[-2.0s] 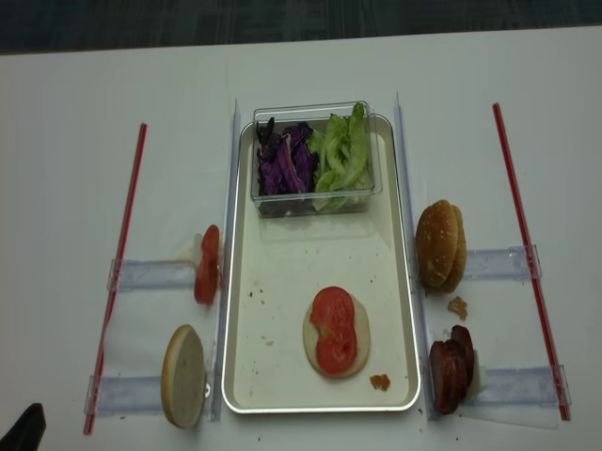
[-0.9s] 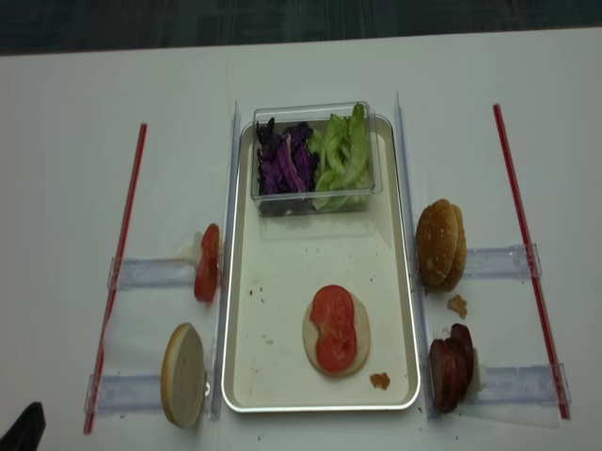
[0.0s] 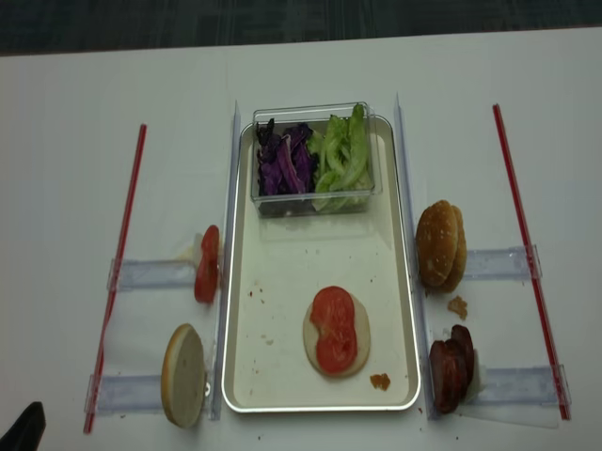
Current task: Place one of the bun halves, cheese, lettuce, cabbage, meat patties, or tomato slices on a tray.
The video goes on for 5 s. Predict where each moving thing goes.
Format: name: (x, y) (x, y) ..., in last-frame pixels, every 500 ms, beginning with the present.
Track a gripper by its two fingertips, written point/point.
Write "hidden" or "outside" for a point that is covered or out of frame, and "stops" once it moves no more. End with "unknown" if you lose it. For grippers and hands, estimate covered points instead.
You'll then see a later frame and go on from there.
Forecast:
right gripper: outside outside outside outside (545, 324)/(586, 317) (508, 344)/(552, 333) (481, 351)/(519, 342) (455, 358)/(487, 351) (434, 365)/(462, 359) (434, 368)/(459, 364) (434, 370)/(456, 368)

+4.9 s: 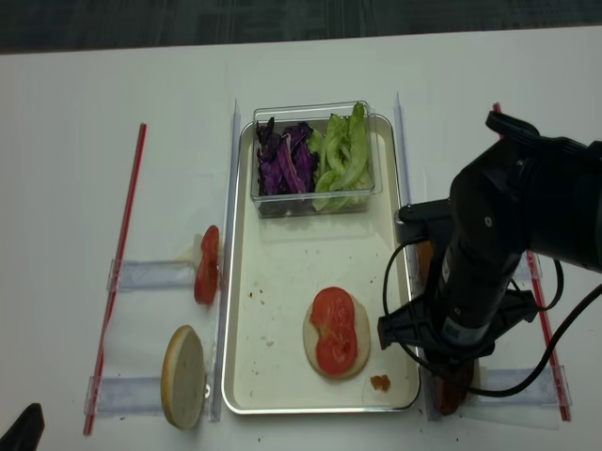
round meat patty slice: (440, 377) (440, 377) (440, 377) (441, 372) (441, 366) (440, 363) (427, 355) (404, 336) (391, 316) (360, 309) (345, 301)
right gripper: (434, 370)/(457, 367) (435, 371)/(452, 369) (437, 372)/(448, 371) (438, 365)/(448, 366) (439, 360)/(449, 362) (439, 356)/(450, 359) (427, 345)/(438, 350) (404, 324)/(413, 331) (389, 306)/(396, 315) (361, 298)/(368, 310) (347, 289)/(353, 301)

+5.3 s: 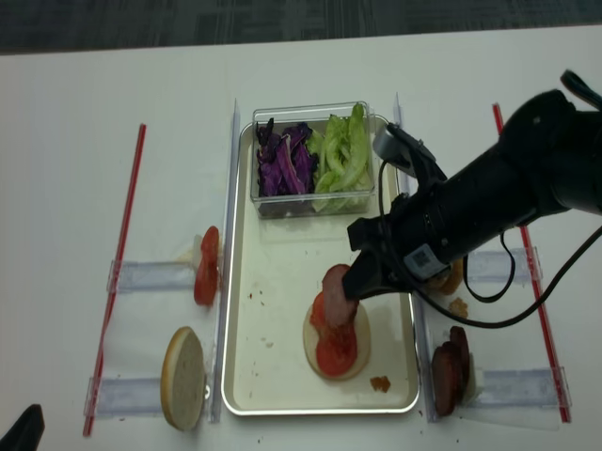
round meat patty slice: (340, 296) (334, 305) (333, 309) (332, 314) (336, 319) (341, 324) stops
right gripper: (342, 283)/(347, 296) (340, 292)/(344, 306) (340, 297)/(344, 311) (340, 301)/(343, 315) (335, 302)/(349, 320) (329, 304)/(355, 326) (324, 303)/(360, 330) (323, 299)/(360, 330) (319, 297)/(357, 333) (323, 298)/(361, 330) (332, 287)/(379, 310)

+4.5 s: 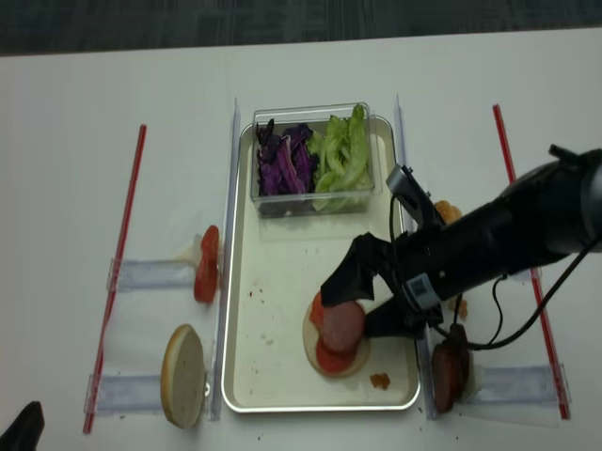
right gripper: (323, 299)/(360, 331) (332, 288)/(378, 311) (340, 276)/(396, 290) (386, 258)/(442, 259) (444, 248)/(494, 234) (455, 244)/(506, 229) (492, 227)/(545, 217) (523, 236)/(574, 230) (540, 267)/(586, 260) (556, 298)/(599, 290) (570, 357)/(600, 351)

